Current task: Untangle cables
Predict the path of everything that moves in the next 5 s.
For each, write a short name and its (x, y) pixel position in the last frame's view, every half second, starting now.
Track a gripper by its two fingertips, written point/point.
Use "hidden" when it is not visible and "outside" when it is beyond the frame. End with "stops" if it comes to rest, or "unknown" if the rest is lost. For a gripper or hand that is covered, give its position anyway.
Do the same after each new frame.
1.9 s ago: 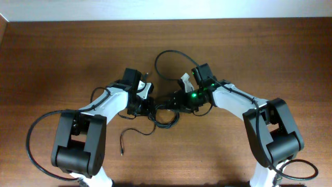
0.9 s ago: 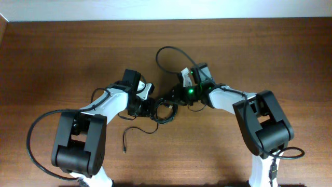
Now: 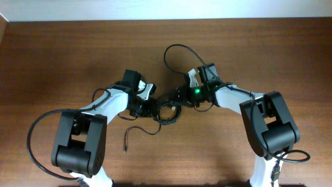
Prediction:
tangled black cables: (161, 116) (161, 117) (158, 114) (148, 99) (145, 98) (145, 98) (148, 103) (152, 107) stops
robot's left gripper: (156, 113)/(156, 113) (156, 114)/(156, 114) (153, 113)/(153, 113) (139, 95)/(139, 95) (135, 96)/(135, 96) (134, 97)/(134, 97) (138, 102)/(138, 102) (143, 105)/(143, 105) (147, 106)/(147, 106) (151, 106)/(151, 106) (150, 105)/(150, 105)
robot's right gripper: (170, 98)/(173, 101) (161, 98)/(165, 101) (156, 99)/(156, 99) (159, 97)/(159, 97) (173, 82)/(173, 83) (174, 87)/(174, 89) (166, 108)/(170, 109) (171, 110)/(171, 110) (169, 107)/(171, 108) (172, 105)/(174, 105) (181, 98)/(185, 99)

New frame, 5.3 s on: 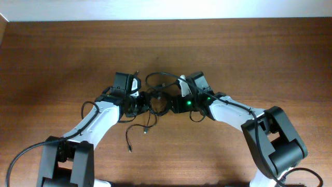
tangled black cables: (154, 108) (154, 108) (154, 108) (152, 107) (150, 106) (149, 105) (150, 106) (154, 103) (148, 100) (132, 102) (153, 104)
robot's left gripper: (149, 105)/(149, 105) (149, 105)/(149, 105) (149, 105)/(149, 105) (149, 105)/(149, 105) (125, 110)/(125, 110) (141, 104)/(141, 104) (144, 105)/(144, 105) (154, 99)/(154, 99) (141, 100)/(141, 100) (120, 103)/(120, 103) (150, 102)/(150, 102)
robot's right gripper: (167, 105)/(174, 104) (168, 105)/(172, 104) (169, 105)/(170, 105) (169, 99)/(169, 99) (193, 108)/(194, 108) (170, 108)/(177, 107) (169, 109)/(176, 109) (176, 104)/(183, 104) (184, 99)/(188, 100) (200, 96)/(207, 97) (193, 105)/(206, 108)

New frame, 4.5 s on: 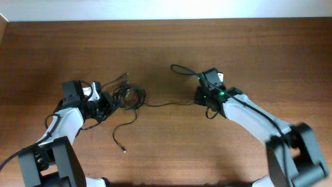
tangled black cables: (132, 102) (153, 104) (161, 104) stops
robot's left gripper: (120, 103)/(120, 103) (150, 102)/(150, 102) (148, 106)/(148, 105) (142, 112)/(149, 109) (145, 111)/(149, 109) (150, 111)/(154, 109) (154, 114)/(159, 111) (149, 117)/(156, 112) (153, 120)/(153, 120) (152, 120)/(152, 120) (153, 117)/(153, 117)
robot's right gripper: (200, 96)/(207, 97) (193, 105)/(206, 108) (193, 105)/(199, 106) (171, 100)/(181, 101) (167, 97)/(179, 97) stops

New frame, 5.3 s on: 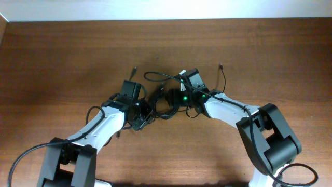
robot's left gripper: (152, 117)/(152, 117) (153, 118)/(153, 117) (149, 118)/(154, 113) (153, 121)/(156, 115) (154, 118)/(157, 113) (157, 118)/(159, 116) (162, 117)/(162, 117) (161, 105)/(161, 105) (166, 94)/(166, 94) (119, 79)/(119, 79) (109, 85)/(108, 84)
robot's right gripper: (166, 98)/(179, 98) (166, 98)/(179, 98) (166, 98)/(179, 98) (166, 98)/(179, 98) (166, 98)/(179, 98) (166, 98)/(179, 98) (166, 98)/(179, 98) (166, 100)/(179, 99) (167, 96)/(184, 94) (164, 97)/(184, 94) (167, 97)/(188, 95)

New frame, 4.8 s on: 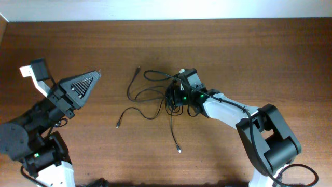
tangled black cables: (161, 103) (161, 104) (161, 103) (161, 99) (158, 99) (157, 104) (155, 107) (152, 107) (151, 106) (158, 101) (161, 100)
robot's left gripper: (104, 76)/(104, 76) (127, 107)/(137, 98) (158, 94)/(163, 91) (168, 92)/(168, 92) (138, 88)/(138, 88) (129, 107)/(133, 104) (137, 105)/(157, 104) (110, 110)/(135, 108) (123, 77)/(148, 77) (160, 96)/(178, 104) (176, 99)/(176, 99)
robot's right gripper: (167, 95)/(187, 93) (167, 98)/(188, 95) (168, 98)/(188, 96) (171, 98)/(192, 95) (171, 98)/(191, 95) (168, 101)/(186, 98) (173, 99)/(196, 97) (162, 101)/(184, 98) (167, 98)/(188, 97) (161, 88)/(182, 93) (167, 89)/(189, 95)

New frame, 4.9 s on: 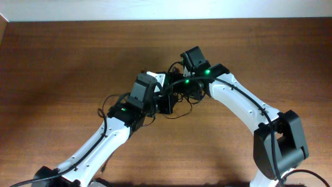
tangled black cables: (161, 99) (160, 101) (154, 105) (159, 102) (170, 106) (158, 105) (146, 105) (135, 105) (129, 105) (130, 105) (140, 103)
robot's left gripper: (176, 98)/(176, 98) (176, 103)/(176, 103) (156, 97)/(156, 97) (164, 107)/(164, 107) (176, 104)/(176, 104) (126, 105)/(149, 102) (130, 90)/(136, 90) (124, 82)/(129, 81) (118, 94)/(124, 92) (119, 94)/(124, 92) (121, 93)/(121, 93)
robot's right gripper: (164, 87)/(185, 93) (174, 95)/(197, 96) (174, 95)/(198, 94) (169, 83)/(190, 89) (190, 91)/(213, 95) (187, 103)/(209, 100) (181, 100)/(202, 99) (173, 101)/(194, 101) (138, 105)/(155, 105) (137, 112)/(144, 112) (144, 87)/(144, 87)

